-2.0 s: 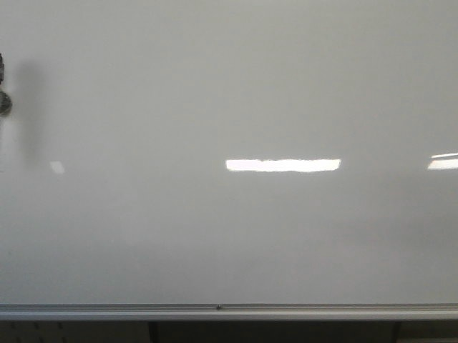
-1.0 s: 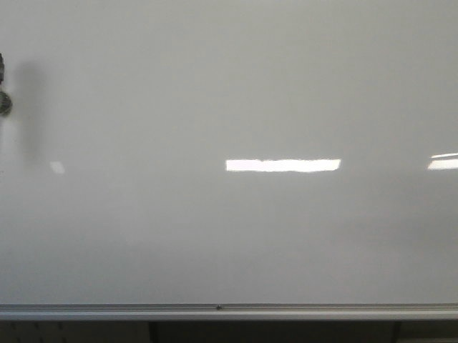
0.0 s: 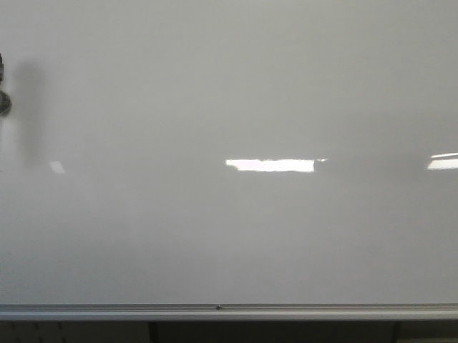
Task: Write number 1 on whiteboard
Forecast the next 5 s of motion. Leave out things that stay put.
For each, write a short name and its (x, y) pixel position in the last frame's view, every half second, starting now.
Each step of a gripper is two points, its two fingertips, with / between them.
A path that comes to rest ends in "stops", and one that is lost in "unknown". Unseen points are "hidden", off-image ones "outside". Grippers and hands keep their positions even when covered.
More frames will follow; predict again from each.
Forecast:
black marker with taped magnet: (2, 99) (2, 99) (2, 99) (2, 99) (2, 99) (2, 99) (2, 99) (2, 99) (4, 96) (6, 51) (59, 58)
left gripper: outside outside outside outside outside outside (22, 78)/(14, 128) (33, 91)/(11, 137) (29, 92)/(2, 136) (9, 82)/(1, 97) (60, 102)/(47, 117)

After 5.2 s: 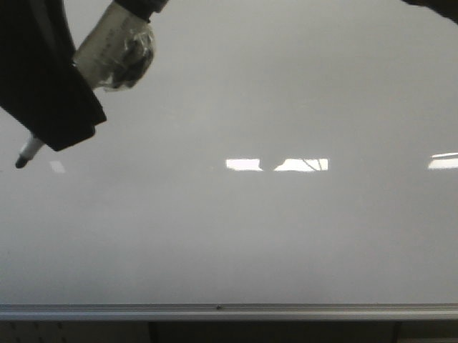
black marker with taped magnet: (93, 74) (107, 83) (108, 81) (99, 82) (98, 69) (268, 67) hidden hidden hidden hidden (454, 21)
left gripper: (97, 116)/(77, 139) (113, 131)/(92, 154) (114, 130)/(92, 153) (105, 131)/(83, 154) (98, 116)/(77, 139) (11, 6)/(4, 24) outside outside outside outside outside
right gripper: (452, 17)/(411, 1) (218, 44)/(175, 20) (188, 52)/(149, 30) (181, 53)/(142, 30) (176, 43)/(138, 20) (326, 41)/(296, 26) outside outside outside outside outside

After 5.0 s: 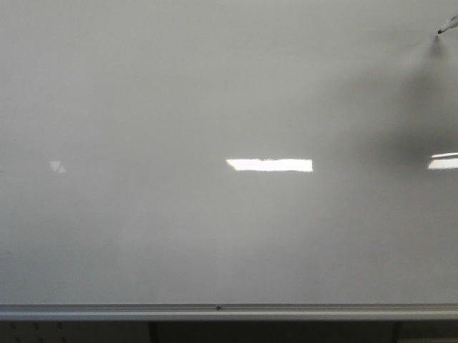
black marker with taped magnet: (454, 21) (454, 43) (455, 72) (422, 9) (373, 10) (326, 11) (326, 10) (316, 10) (302, 10) hidden hidden
left gripper: outside outside outside outside outside (201, 22)/(230, 5) (232, 39)/(265, 17) (240, 38)/(274, 13) (229, 36)/(263, 11) outside outside
right gripper: outside outside (457, 40)/(454, 34) outside outside (401, 64)/(376, 60) (400, 63)/(375, 59) (406, 59)/(381, 54) (417, 54)/(389, 47) outside outside

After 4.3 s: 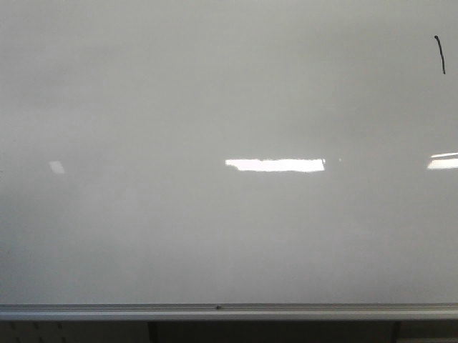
black marker with taped magnet: hidden hidden hidden (1, 75) (1, 85) stops
left gripper: outside outside outside (13, 103)/(1, 114) (15, 125)/(4, 143) outside outside outside outside outside outside

